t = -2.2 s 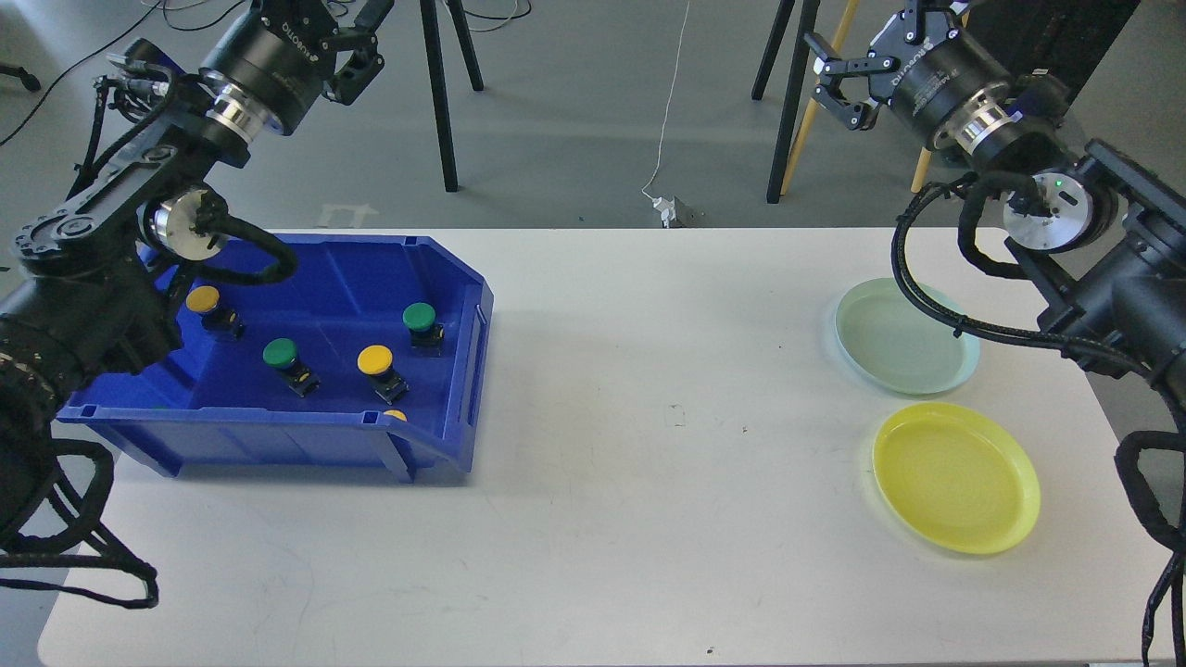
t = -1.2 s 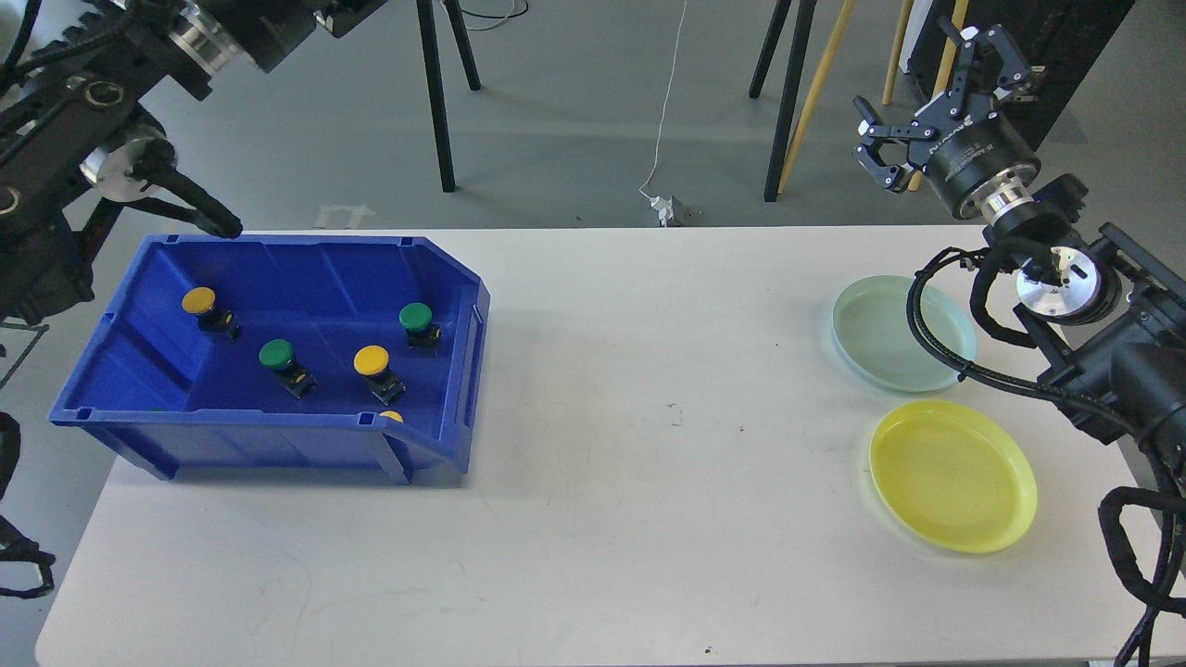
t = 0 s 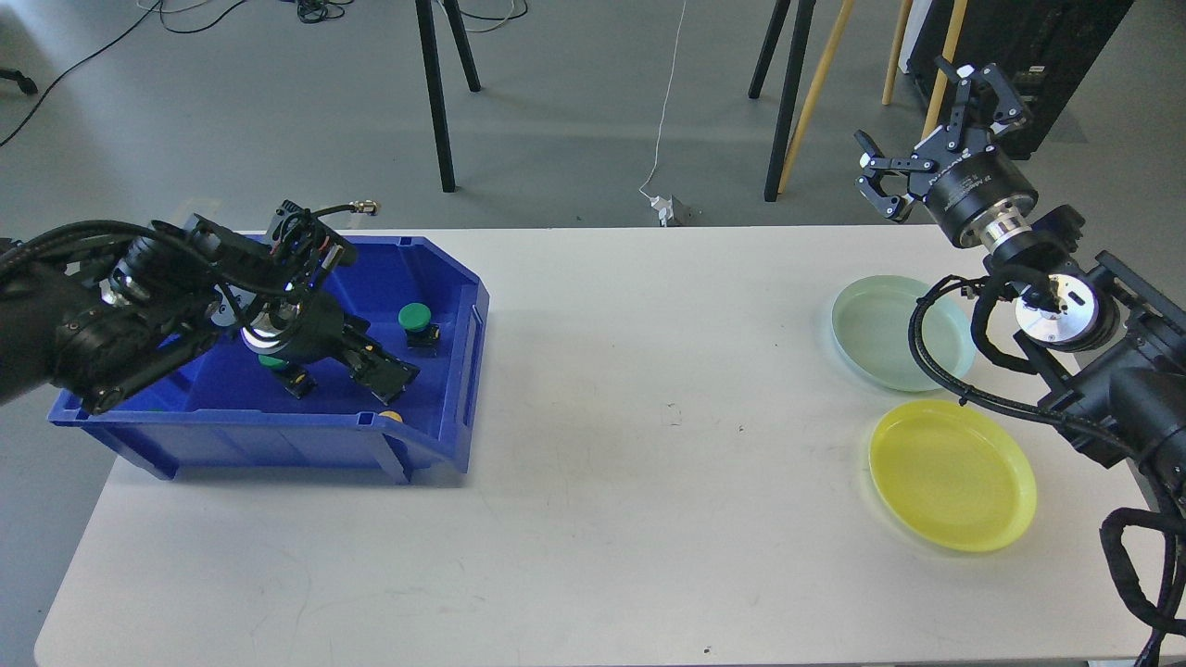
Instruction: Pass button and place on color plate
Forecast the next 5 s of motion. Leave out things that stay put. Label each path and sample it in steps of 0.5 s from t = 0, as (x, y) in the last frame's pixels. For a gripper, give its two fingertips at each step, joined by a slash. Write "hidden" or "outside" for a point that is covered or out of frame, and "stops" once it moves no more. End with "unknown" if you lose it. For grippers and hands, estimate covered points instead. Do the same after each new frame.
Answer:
yellow push button: (382, 372) (382, 372) (381, 371) (388, 319) (478, 117) (697, 132) (712, 154) (706, 149) (699, 145) (690, 143) (680, 139)
robot's left gripper: (402, 371)/(353, 330) (397, 376)/(361, 348) (379, 373)/(363, 360) (356, 343)/(345, 335) (477, 54)/(468, 59) (669, 124)/(662, 136) (685, 145)/(679, 158) (677, 137)/(672, 151) (671, 138)/(666, 152) (665, 136)/(659, 150) (663, 119)/(644, 171)
robot's right gripper: (937, 61)/(863, 128) (937, 76)/(864, 142) (939, 86)/(866, 150) (948, 80)/(872, 143) (990, 20)/(909, 101) (868, 122)/(823, 208) (752, 105)/(716, 188) (744, 107)/(722, 163) (734, 98)/(710, 154) (721, 111)/(707, 146) (692, 135)/(691, 136)

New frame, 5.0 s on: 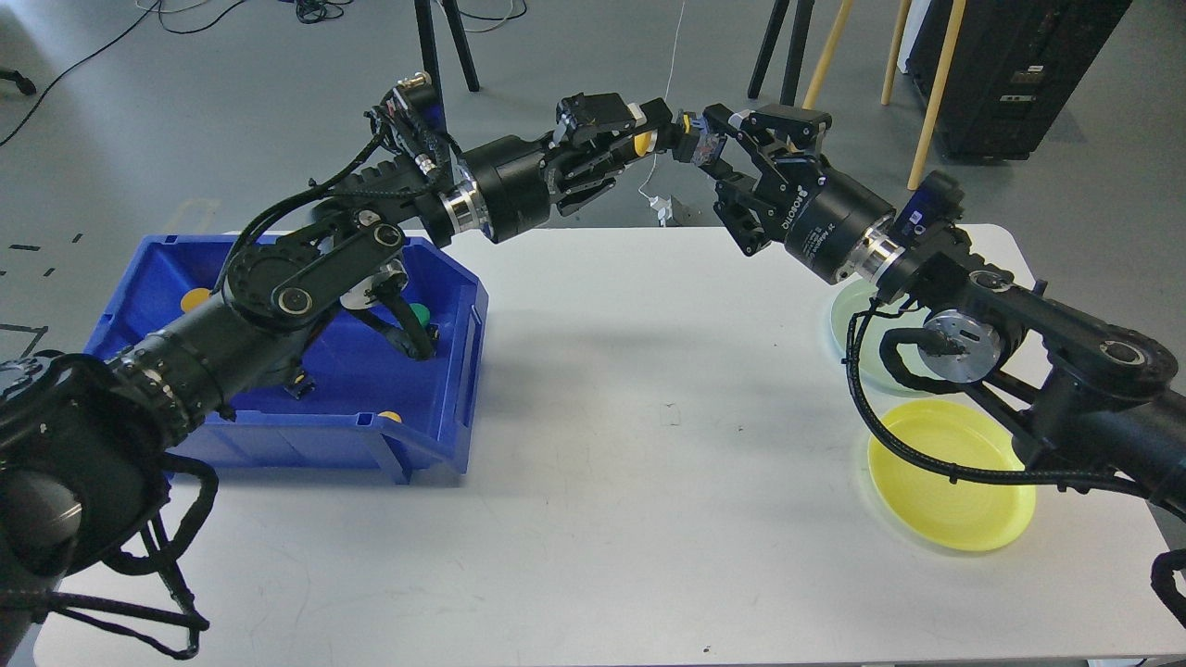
yellow push button: (680, 139) (749, 242) (859, 375) (936, 462) (963, 478) stops
green push button: (287, 367) (287, 367) (287, 367) (287, 367) (287, 367) (288, 367) (288, 367) (292, 363) (438, 297) (639, 211) (728, 189)
robot's left gripper: (662, 119)/(644, 171) (619, 95)/(607, 158) (437, 133)/(393, 150) (324, 275)/(265, 237) (295, 322)/(236, 283) (294, 378)/(237, 345) (299, 377)/(251, 353) (276, 366)/(274, 365) (300, 289)/(299, 288) (626, 150)/(625, 152) (703, 196)/(700, 198)
robot's right gripper: (692, 135)/(692, 136) (783, 155)/(783, 156) (906, 452)/(905, 453) (994, 451)/(942, 480) (1058, 439)/(972, 472) (1069, 431)/(979, 463) (1071, 442)/(981, 473) (1071, 448)/(982, 479) (1080, 441)/(990, 473) (1023, 218)/(951, 293) (781, 170)/(752, 264)

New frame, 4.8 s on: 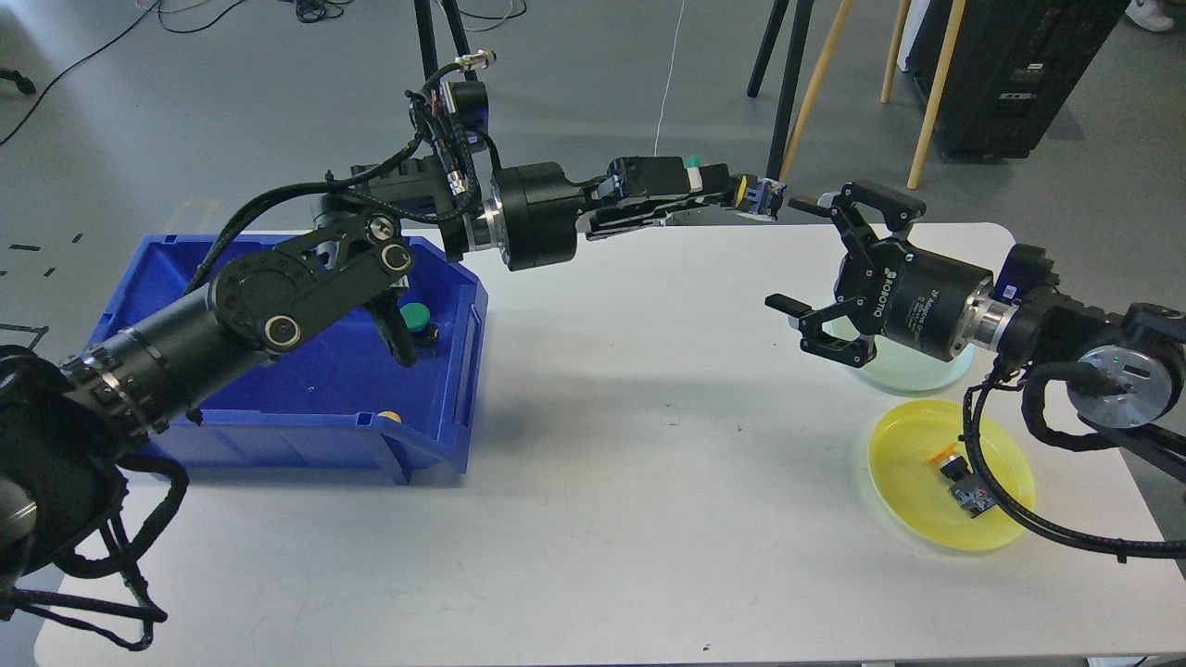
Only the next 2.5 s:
green push button: (732, 189) (724, 187) (720, 184) (712, 187) (728, 184) (887, 272)
robot's left gripper: (708, 197)/(706, 198) (700, 196)/(698, 198) (698, 192)/(695, 194) (690, 197)/(688, 200) (687, 183)/(654, 220) (669, 174)/(637, 213)
robot's right gripper: (795, 205)/(773, 295) (745, 159)/(714, 255) (721, 166)/(702, 220) (712, 183)/(712, 184) (721, 179)/(721, 180) (930, 275)/(930, 275)

